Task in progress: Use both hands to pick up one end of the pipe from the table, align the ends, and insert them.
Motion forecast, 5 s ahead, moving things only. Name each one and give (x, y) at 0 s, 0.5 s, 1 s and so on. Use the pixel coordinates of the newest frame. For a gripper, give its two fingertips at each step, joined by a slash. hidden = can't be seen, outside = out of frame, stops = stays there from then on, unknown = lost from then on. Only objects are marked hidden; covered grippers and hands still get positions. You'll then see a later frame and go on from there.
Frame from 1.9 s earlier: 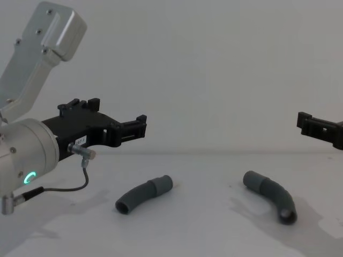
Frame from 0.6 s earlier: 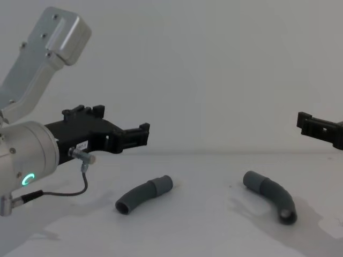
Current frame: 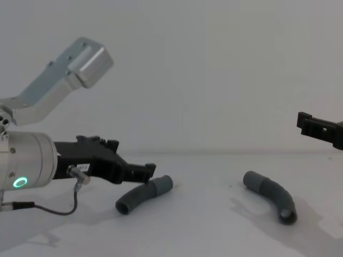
robot's left gripper: (118, 145)/(153, 169) (124, 159)/(154, 185) (125, 167)/(156, 188) (127, 173)/(159, 190) (133, 176)/(165, 193) (137, 177)/(168, 193) (141, 180)/(172, 196) (148, 184)/(168, 194) (153, 187)/(164, 192) stops

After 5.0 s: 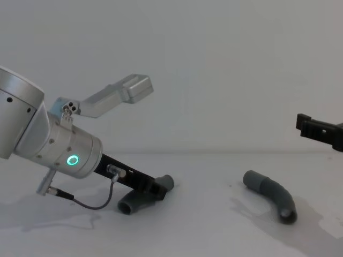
gray hose with white connector: (149, 192) (149, 192) (149, 192) (149, 192) (149, 192) (149, 192) (149, 192) (149, 192) (149, 192) (150, 192) (150, 179)
gray corrugated hose with cuff: (273, 193) (273, 193) (273, 193) (273, 193) (273, 193) (273, 193) (273, 193) (270, 193) (264, 194) (264, 194) (266, 181)
robot's right gripper: (299, 120)/outside (285, 152)/(327, 141) (270, 180)/(306, 165) (260, 181)/(294, 167) (252, 186)/(286, 173) (247, 192)/(280, 180) (245, 196)/(278, 185) (248, 197)/(273, 188) (256, 195)/(266, 191) (257, 195)/(266, 192) (257, 189)/(266, 186)

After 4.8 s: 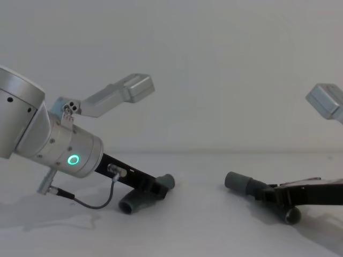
gray hose with white connector: (150, 192) (151, 160) (152, 128) (158, 112) (165, 110) (168, 114) (171, 118) (176, 123) (181, 126) (181, 128) (179, 130)
gray corrugated hose with cuff: (265, 194) (267, 160) (269, 126) (274, 118) (278, 127) (279, 131) (279, 133) (279, 132) (277, 126) stops
robot's left gripper: (154, 186)/(165, 192) (156, 162)/(166, 168) (156, 122)/(165, 129) (167, 106)/(175, 113) (176, 103)/(181, 113) (182, 112)/(184, 123) (183, 115)/(184, 128) (189, 117)/(189, 129) (192, 123)/(192, 135) (189, 125)/(189, 137) (188, 127)/(187, 140)
robot's right gripper: (257, 195)/(266, 192) (257, 166)/(266, 163) (261, 122)/(270, 119) (265, 118)/(272, 113) (269, 129)/(274, 123) (270, 132)/(274, 126) (271, 137)/(275, 130) (270, 134)/(273, 128) (268, 126)/(272, 120) (267, 123)/(270, 117) (265, 125)/(268, 118)

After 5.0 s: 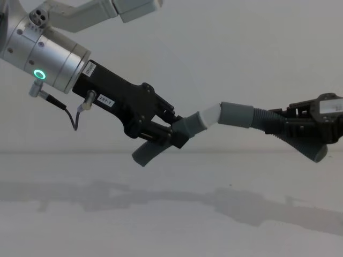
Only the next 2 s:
robot's left gripper: (188, 127)/(187, 140) (186, 128)/(184, 141) (182, 127)/(180, 140) (185, 125)/(181, 139) (189, 123)/(184, 137)

